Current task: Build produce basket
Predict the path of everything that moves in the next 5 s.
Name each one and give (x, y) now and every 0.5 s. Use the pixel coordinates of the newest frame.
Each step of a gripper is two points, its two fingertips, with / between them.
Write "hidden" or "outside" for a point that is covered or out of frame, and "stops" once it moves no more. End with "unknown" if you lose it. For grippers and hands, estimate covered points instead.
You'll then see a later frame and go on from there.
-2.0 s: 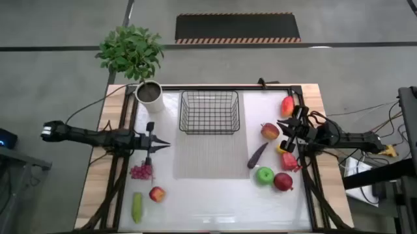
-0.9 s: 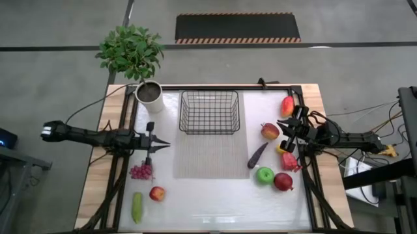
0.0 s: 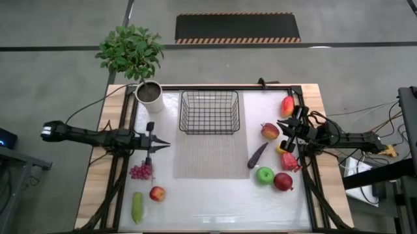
robot's left gripper: (171, 146)/(170, 147) (171, 146)/(170, 147) (171, 146)/(170, 147) (171, 146)/(171, 146) (171, 145)/(171, 146) (161, 139)/(161, 139) (153, 133)/(153, 133) stops
robot's right gripper: (271, 124)/(271, 124) (271, 124)/(271, 124) (271, 124)/(271, 124) (271, 124)/(271, 124) (271, 124)/(271, 124) (271, 124)/(271, 124) (265, 122)/(265, 121) (255, 119)/(255, 119) (264, 121)/(264, 121) (265, 131)/(271, 121) (265, 132)/(273, 121)

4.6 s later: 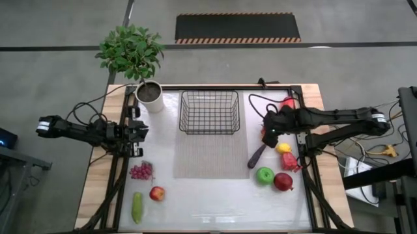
red-yellow pomegranate: (270, 131) (271, 132) (271, 127) (269, 115) (268, 103) (267, 98) (267, 97) (267, 97) (266, 98) (265, 95) (253, 84)
robot's right gripper: (265, 132)/(272, 121) (265, 133)/(273, 121) (266, 135)/(273, 124) (267, 133)/(272, 126) (267, 127)/(272, 121) (267, 121)/(274, 116) (260, 101)/(271, 92) (261, 99)/(271, 90) (260, 100)/(269, 92) (260, 96)/(269, 89) (248, 90)/(256, 81)

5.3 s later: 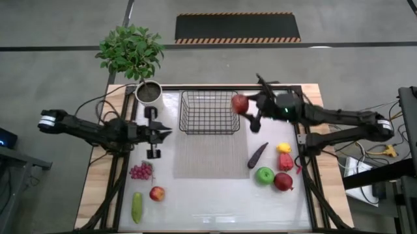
red-yellow pomegranate: (240, 103) (237, 120) (233, 124) (233, 124) (233, 124) (233, 125) (231, 122) (218, 113) (207, 106) (204, 106) (203, 108)
robot's left gripper: (173, 129)/(173, 130) (200, 122)/(201, 130) (224, 117)/(226, 130) (227, 113)/(229, 130) (232, 116)/(233, 132) (232, 117)/(234, 131) (229, 113)/(232, 126) (209, 99)/(216, 108) (202, 100)/(211, 107) (201, 100)/(210, 107) (199, 102)/(208, 109)
robot's right gripper: (238, 112)/(243, 99) (236, 128)/(239, 114) (233, 131)/(235, 117) (233, 132)/(235, 118) (233, 132)/(235, 118) (233, 132)/(235, 118) (233, 129)/(237, 112) (237, 123)/(243, 107) stops

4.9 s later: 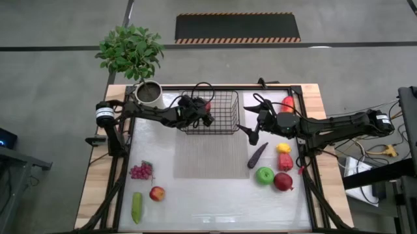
red-yellow pomegranate: (203, 107) (203, 112) (203, 116) (203, 120) stops
purple eggplant: (257, 156) (257, 156) (257, 156) (257, 156) (257, 156) (256, 156) (256, 156) (255, 155) (254, 153) (239, 147) (225, 136)
robot's left gripper: (199, 101)/(208, 109) (198, 101)/(208, 110) (199, 97)/(209, 107) (208, 104)/(214, 119) (212, 116)/(215, 133) (213, 115)/(215, 132) (209, 111)/(212, 129) (203, 112)/(206, 129) (198, 111)/(202, 129) (198, 110)/(202, 128) (191, 100)/(198, 118)
robot's right gripper: (237, 124)/(243, 109) (236, 124)/(243, 109) (237, 126)/(244, 111) (247, 145)/(250, 130) (254, 160)/(253, 144) (262, 160)/(258, 145) (257, 161)/(252, 146) (255, 160)/(252, 150) (254, 157)/(252, 153) (238, 157)/(237, 152) (214, 121)/(214, 117)

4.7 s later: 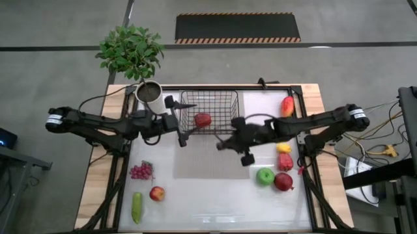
purple eggplant: (229, 142) (223, 131) (217, 120) (212, 112) stops
robot's left gripper: (196, 105)/(202, 123) (188, 98)/(196, 117) (189, 99)/(196, 118) (189, 100)/(196, 119) (193, 109)/(197, 126) (197, 113)/(201, 131) (197, 111)/(201, 129) (196, 107)/(201, 125) (193, 102)/(200, 120) stops
robot's right gripper: (226, 146)/(225, 141) (213, 109)/(214, 105) (213, 105)/(214, 101) (213, 107)/(215, 100) (223, 106)/(225, 98) (240, 106)/(245, 99) (253, 91)/(263, 84) (269, 90)/(282, 85) (278, 99)/(290, 95) (278, 105)/(290, 100) (280, 106)/(292, 103)

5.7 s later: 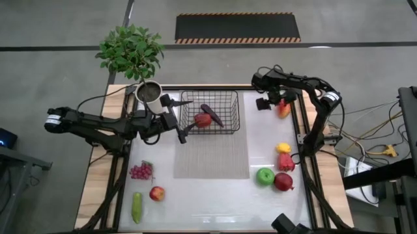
red-orange mango: (283, 108) (287, 107) (286, 107) (283, 105) (281, 102) (261, 98) (241, 110) (232, 119) (231, 122) (230, 125) (229, 125)
robot's left gripper: (193, 102)/(200, 120) (193, 102)/(200, 120) (193, 102)/(200, 120) (193, 102)/(200, 119) (193, 102)/(200, 119) (198, 108)/(203, 126) (202, 112)/(205, 131) (214, 119)/(215, 138) (228, 117)/(229, 135) (228, 116)/(229, 131) (228, 117)/(229, 128)
robot's right gripper: (272, 108)/(284, 105) (274, 103)/(286, 100) (279, 108)/(290, 104) (279, 111)/(289, 107) (277, 105)/(286, 102) (254, 99)/(263, 95) (234, 115)/(238, 107) (224, 133)/(225, 123) (224, 135)/(225, 125) (224, 135)/(225, 124) (224, 135)/(226, 121)

